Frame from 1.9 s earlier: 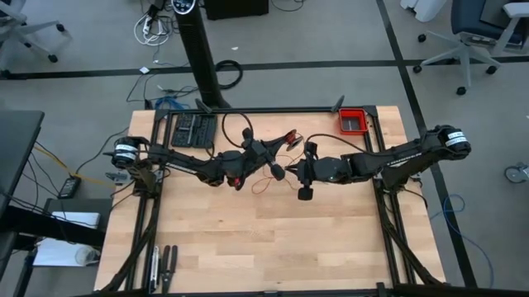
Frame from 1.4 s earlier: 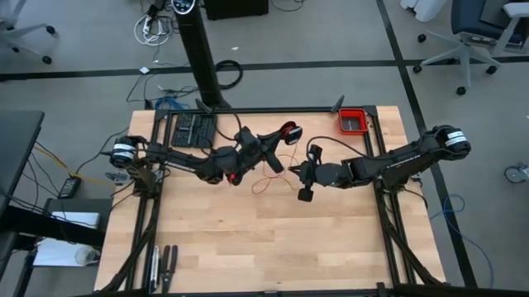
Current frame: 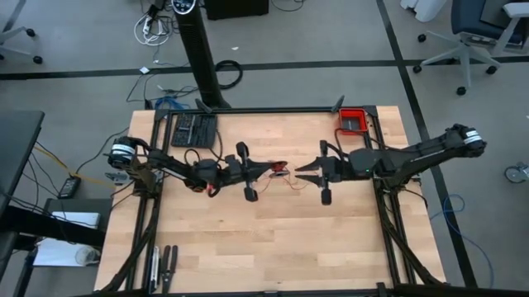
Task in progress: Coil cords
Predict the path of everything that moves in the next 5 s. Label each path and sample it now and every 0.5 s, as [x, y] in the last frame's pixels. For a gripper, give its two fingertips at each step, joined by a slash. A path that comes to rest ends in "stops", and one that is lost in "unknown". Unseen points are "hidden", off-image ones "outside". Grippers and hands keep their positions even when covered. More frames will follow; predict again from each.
red wire spool: [279, 169] [283, 167] [288, 165] [288, 160] [284, 153] [280, 152] [277, 153] [277, 156] [286, 158] [286, 168] [277, 183]
robot's right gripper: [296, 176]/[296, 171] [291, 176]/[291, 171] [289, 173]/[289, 172] [298, 163]/[298, 163] [290, 159]/[290, 159] [282, 158]/[282, 158] [281, 160]/[281, 159] [281, 162]/[281, 161] [293, 163]/[293, 162] [292, 171]/[292, 171] [281, 188]/[281, 188]

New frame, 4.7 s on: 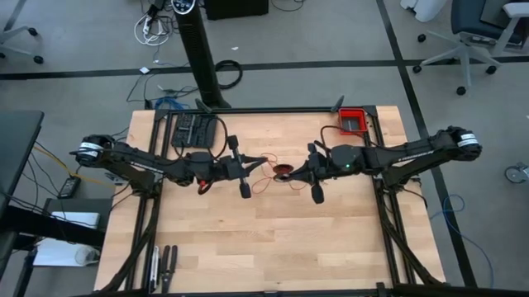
red wire spool: [283, 173] [273, 190] [273, 189] [277, 182] [287, 173] [297, 169] [301, 163] [294, 162] [291, 166] [293, 169] [289, 171]
thin red wire: [277, 176] [279, 172] [278, 173] [280, 175] [284, 175] stops
robot's left gripper: [268, 159]/[268, 159] [283, 175]/[283, 175] [283, 176]/[283, 179] [284, 179]/[283, 186] [285, 171]/[285, 178] [287, 173]/[288, 179] [282, 168]/[283, 174] [280, 164]/[281, 171] stops
robot's right gripper: [289, 177]/[289, 177] [280, 192]/[280, 192] [282, 190]/[282, 190] [283, 184]/[283, 184] [293, 176]/[293, 176] [306, 171]/[306, 171] [306, 166]/[306, 166] [295, 168]/[295, 168] [302, 170]/[302, 170] [301, 175]/[301, 175] [295, 175]/[295, 175]

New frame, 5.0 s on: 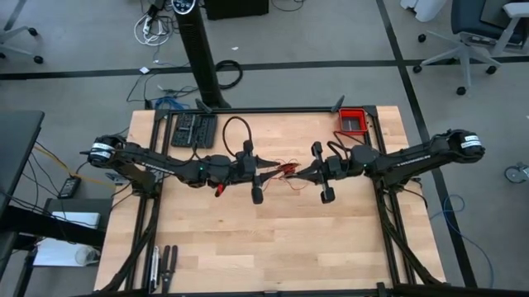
red wire spool: [289, 171] [287, 167] [287, 160] [286, 161] [286, 161] [285, 150] [284, 146] [283, 145] [286, 149] [288, 153] [289, 157]
thin red wire: [286, 177] [285, 177] [283, 177] [282, 177] [281, 177] [276, 175] [275, 175] [274, 174] [277, 174] [281, 173] [282, 174]
robot's left gripper: [280, 164]/[282, 170] [279, 162]/[279, 163] [279, 158]/[279, 158] [279, 158]/[279, 158] [279, 158]/[279, 158] [277, 149]/[277, 149] [270, 135]/[270, 135] [276, 144]/[276, 144] [277, 149]/[277, 149] [276, 152]/[276, 152] [282, 154]/[282, 154]
robot's right gripper: [295, 175]/[295, 175] [296, 176]/[295, 171] [303, 167]/[304, 163] [294, 169]/[295, 164] [291, 167]/[293, 162] [289, 166]/[289, 166] [279, 175]/[279, 175] [279, 177]/[279, 177] [279, 161]/[279, 161] [302, 146]/[302, 146] [305, 155]/[305, 155]

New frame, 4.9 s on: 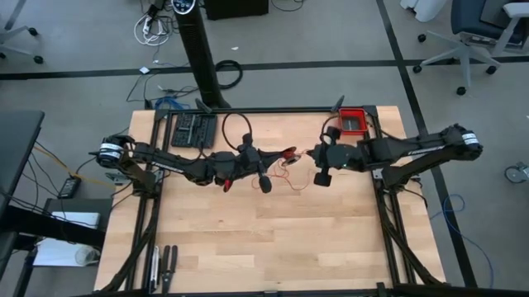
red wire spool: [289, 156] [287, 159] [287, 161] [286, 167] [286, 171] [285, 170] [285, 167] [294, 159] [291, 158] stops
robot's left gripper: [282, 154]/[282, 154] [282, 153]/[282, 153] [282, 154]/[282, 154] [283, 167]/[283, 167] [284, 166]/[284, 166] [284, 164]/[284, 164] [283, 162]/[284, 164] [280, 162]/[282, 171] [282, 162]/[285, 170] [281, 166]/[284, 174] [283, 161]/[285, 168]
robot's right gripper: [308, 152]/[308, 152] [299, 165]/[299, 165] [300, 171]/[302, 165] [304, 173]/[305, 166] [299, 178]/[299, 171] [287, 177]/[287, 172] [287, 173]/[287, 173] [298, 165]/[298, 164] [294, 164]/[294, 164] stops

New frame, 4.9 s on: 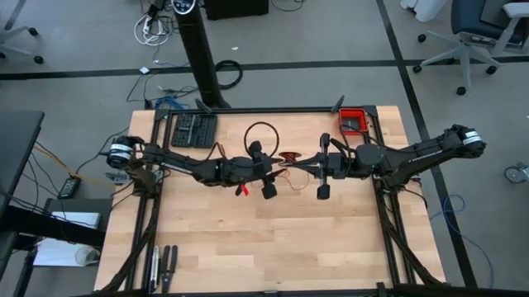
red wire spool: [289, 158] [289, 159] [295, 158] [293, 166] [285, 180] [278, 193] [280, 196] [282, 199] [281, 196] [280, 192] [286, 179]
thin red wire: [286, 177] [286, 177] [283, 175] [281, 173] [280, 175] [280, 180] [280, 185] [281, 190] [282, 191] [282, 191] [286, 192]
robot's left gripper: [283, 161]/[286, 169] [282, 161]/[282, 162] [267, 160]/[267, 160] [264, 154]/[264, 154] [275, 159]/[275, 159] [284, 170]/[284, 170] [285, 176]/[286, 180] [286, 177]/[286, 183] [287, 176]/[287, 182] [288, 182]/[288, 182] [287, 186]/[287, 186]
robot's right gripper: [294, 164]/[294, 164] [294, 164]/[294, 164] [298, 163]/[298, 163] [299, 165]/[299, 165] [286, 180]/[286, 180] [282, 194]/[282, 194] [285, 199]/[285, 199] [290, 202]/[290, 202] [289, 196]/[289, 196] [289, 195]/[289, 195] [294, 183]/[294, 183]

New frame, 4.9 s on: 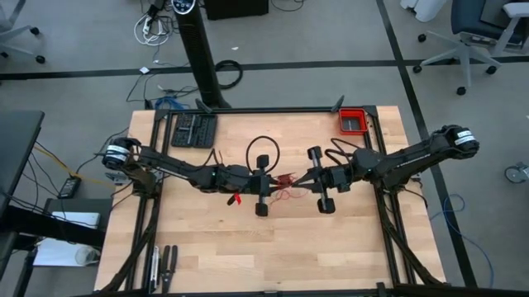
red wire spool: [285, 181] [294, 171] [296, 171] [290, 182] [284, 192] [282, 199] [284, 196] [286, 192] [286, 190] stops
robot's left gripper: [288, 186]/[288, 186] [277, 180]/[277, 180] [271, 175]/[271, 175] [271, 165]/[271, 165] [281, 168]/[281, 168] [288, 175]/[288, 177] [289, 178]/[289, 184] stops
robot's right gripper: [292, 185]/[292, 185] [305, 172]/[305, 172] [304, 170]/[304, 170] [298, 173]/[298, 173] [288, 191]/[288, 191] [289, 199]/[289, 199] [294, 198]/[294, 198] [295, 194]/[295, 194] [295, 192]/[294, 192] [294, 190]/[293, 190] [292, 188]/[292, 188]

